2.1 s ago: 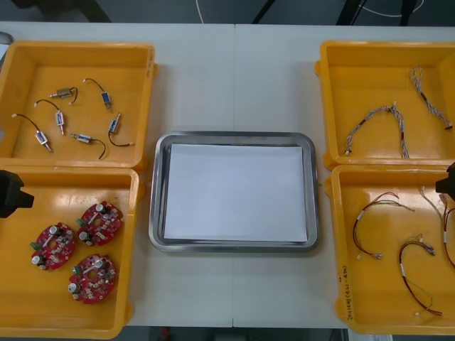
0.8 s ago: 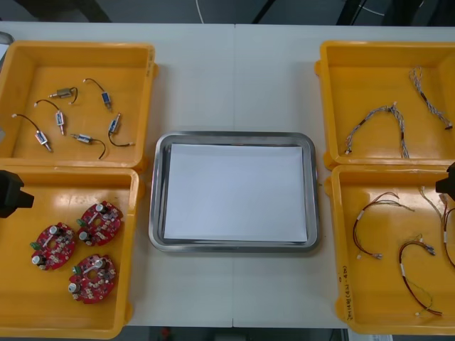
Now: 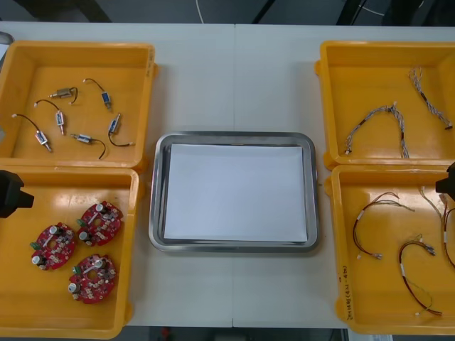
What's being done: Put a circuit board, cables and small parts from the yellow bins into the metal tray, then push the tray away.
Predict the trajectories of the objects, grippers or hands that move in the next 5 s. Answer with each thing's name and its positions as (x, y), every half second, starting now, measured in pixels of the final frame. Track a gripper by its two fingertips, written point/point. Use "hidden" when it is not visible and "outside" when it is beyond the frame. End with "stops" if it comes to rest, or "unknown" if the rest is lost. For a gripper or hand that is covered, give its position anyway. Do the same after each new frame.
robot's left gripper: (30, 203)/(2, 203) (30, 203)/(2, 203) (30, 203)/(2, 203) (30, 203)/(2, 203) (31, 208)/(3, 207) (25, 218)/(0, 210) (29, 228)/(5, 220) (41, 239)/(20, 233) (40, 253)/(21, 244) (49, 264)/(31, 256) (52, 269)/(34, 260)
robot's right gripper: (437, 189)/outside (437, 189)/outside (437, 189)/outside (437, 189)/outside (438, 189)/outside (450, 214)/outside (452, 229)/outside (437, 222)/outside (439, 235)/outside (434, 235)/outside (431, 242)/(454, 245)

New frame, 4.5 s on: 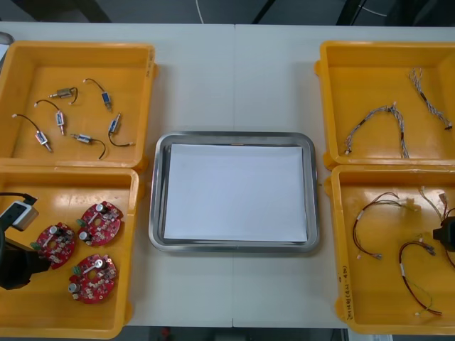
red round circuit board: (54, 247) (55, 246) (55, 245) (55, 245) (53, 243) (36, 232) (43, 200) (81, 170) (132, 163) (178, 177) (187, 196)
red, black and yellow cable: (446, 227) (445, 227) (445, 227) (446, 227) (451, 217) (451, 203) (448, 177) (431, 174) (414, 175) (410, 174) (412, 169)
robot's left gripper: (49, 264)/(31, 256) (52, 269)/(34, 260) (54, 271)/(36, 263) (56, 268)/(38, 260) (50, 265)/(44, 263) (31, 256)/(26, 254) (32, 229)/(26, 225) (74, 196)/(68, 194) (132, 183)/(125, 184) (179, 204)/(172, 204) (188, 223)/(181, 222)
robot's right gripper: (434, 235)/outside (431, 242)/(454, 245) (433, 238)/(453, 241) (442, 241)/(443, 241) outside outside outside (448, 191)/(448, 191) (426, 187)/(427, 187) (422, 185)/(422, 184) (424, 179)/(425, 179)

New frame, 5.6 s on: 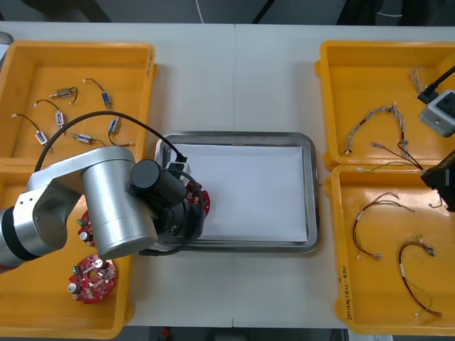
red, black and yellow cable: (411, 168) (411, 168) (406, 168) (368, 181) (329, 192) (293, 199) (281, 203) (274, 208) (271, 211) (267, 215) (268, 215)
robot's left gripper: (190, 225)/(183, 225) (203, 227)/(180, 224) (188, 212)/(163, 212) (125, 167)/(97, 173) (80, 140)/(53, 147) (49, 123)/(24, 134) (29, 120)/(4, 128) (42, 123)/(20, 131) (56, 133)/(34, 141) (59, 140)/(38, 147) (54, 142)/(47, 144)
robot's right gripper: (424, 179)/(424, 178) (424, 179)/(424, 178) (420, 179)/(420, 179) (390, 191)/(391, 190) (350, 194)/(350, 194) (301, 194)/(302, 194) (291, 199)/(291, 198) (271, 201)/(271, 200) (272, 216)/(272, 216) (266, 221)/(266, 220) (264, 220)/(265, 217)

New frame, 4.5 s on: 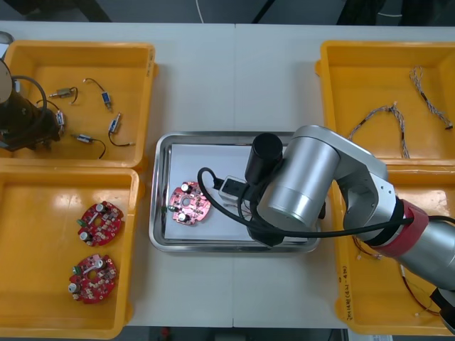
small solenoid with black lead: (39, 135) (41, 133) (42, 131) (42, 123) (46, 111) (63, 78) (109, 98) hidden hidden hidden hidden
robot's left gripper: (59, 140)/(38, 147) (54, 142)/(47, 144) (55, 136)/(48, 138) (53, 128)/(45, 129) (56, 120)/(47, 119) (71, 102)/(62, 102) (114, 118)/(105, 118) (165, 145)/(156, 144) (192, 158)/(184, 158) (193, 162)/(186, 162) (197, 162)/(182, 161)
robot's right gripper: (266, 221)/(266, 220) (264, 220)/(265, 217) (264, 224)/(273, 203) (269, 217)/(280, 194) (264, 192)/(278, 169) (307, 141)/(325, 121) (358, 103)/(381, 87) (406, 83)/(433, 75) (436, 90)/outside (437, 93)/outside (437, 100)/outside

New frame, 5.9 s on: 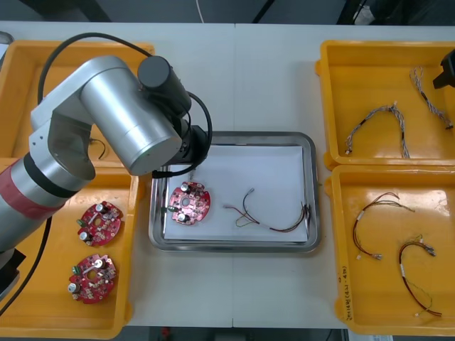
grey twisted cable: (428, 99) (428, 99) (428, 99) (428, 99) (428, 99) (428, 99) (428, 99) (428, 99) (429, 103) (428, 104) (428, 114)
robot's left gripper: (197, 153)/(174, 154) (160, 121)/(135, 125) (116, 98)/(90, 105) (85, 94)/(60, 97) (73, 93)/(50, 89) (65, 90)/(44, 81) (57, 88)/(38, 76) (68, 89)/(53, 74) (71, 94)/(55, 80) (78, 98)/(62, 87) (75, 96)/(70, 94)
robot's right gripper: (434, 88)/outside (419, 95)/(441, 91) (417, 99)/(439, 96) (417, 102)/(439, 99) (419, 104)/(440, 99) (419, 109)/(441, 105) (419, 114)/(440, 109) (429, 117)/(430, 116) (424, 121)/(424, 121) (426, 115)/(426, 115) (431, 126)/(431, 126)

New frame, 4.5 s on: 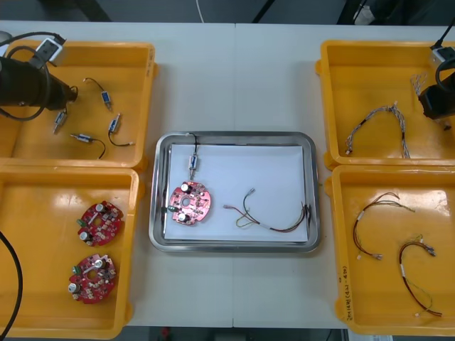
small solenoid with black lead: (65, 93) (66, 91) (65, 87) (59, 66) (64, 43) (79, 34) (92, 58) (102, 80) (108, 94) stops
grey twisted cable: (428, 104) (428, 114) (427, 121) (425, 124) (424, 124) (424, 124) (424, 124) (424, 124) (425, 123) (428, 120) (431, 117)
robot's left gripper: (78, 98)/(62, 87) (75, 96)/(70, 94) (74, 90)/(69, 88) (65, 72)/(60, 68) (69, 43)/(64, 39) (80, 38)/(74, 34) (92, 71)/(85, 68) (100, 96)/(93, 93) (108, 104)/(101, 102) (112, 104)/(104, 102) (105, 107)/(97, 105)
robot's right gripper: (426, 115)/(426, 115) (431, 126)/(431, 126) (432, 134)/(433, 134) (423, 136)/(444, 131) (423, 129)/(444, 124) (417, 129)/(437, 125) (410, 133)/(429, 131) (406, 128)/(425, 127) (406, 129)/(425, 127) (413, 128)/(414, 128) (425, 117)/(426, 117)

